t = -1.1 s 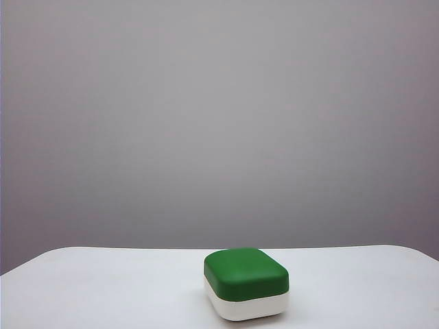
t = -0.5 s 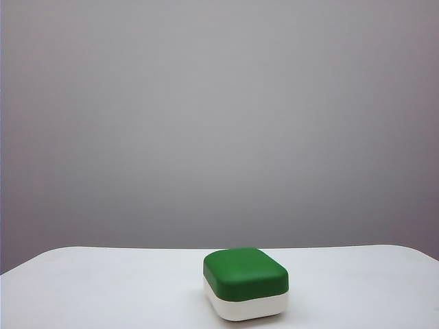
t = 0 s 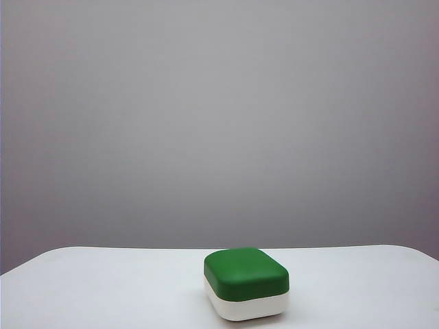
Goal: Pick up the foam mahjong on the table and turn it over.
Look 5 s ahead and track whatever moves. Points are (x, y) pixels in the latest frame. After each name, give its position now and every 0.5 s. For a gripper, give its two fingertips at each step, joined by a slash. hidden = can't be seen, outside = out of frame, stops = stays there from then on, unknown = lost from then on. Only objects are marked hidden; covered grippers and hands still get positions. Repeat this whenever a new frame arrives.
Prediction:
green and white foam mahjong tile: (246, 283) (246, 283) (246, 283) (246, 283) (238, 285) (244, 282) (324, 256) (333, 262) (306, 271) (293, 275) (287, 281)
robot's left gripper: outside (28, 82)/(30, 81) (50, 109)/(51, 108) (59, 105)/(65, 98) (62, 105)/(69, 99) (65, 113)/(71, 106) (66, 113)/(72, 106) (63, 116)/(70, 110) (59, 121)/(65, 114) (57, 123)/(63, 117) (10, 84)/(12, 83)
robot's right gripper: outside (371, 116)/(373, 117) (301, 199)/(318, 212) (277, 240)/(299, 259) (262, 264)/(285, 282) (255, 278)/(257, 280) (332, 228)/(335, 228) (349, 235)/(352, 235) (270, 252)/(289, 257) (261, 199)/(279, 207) (327, 181)/(330, 182)

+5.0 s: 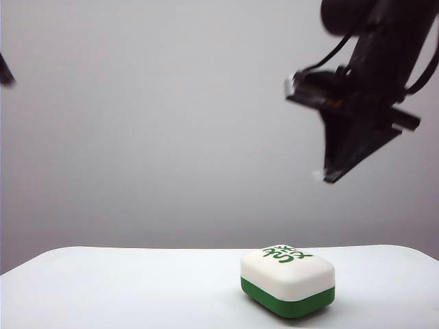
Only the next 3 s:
robot's left gripper: (10, 83)/(11, 82) outside outside outside outside outside outside
robot's right gripper: (327, 181)/(330, 182) (365, 130)/(367, 131) (435, 93)/(438, 94) outside outside outside outside

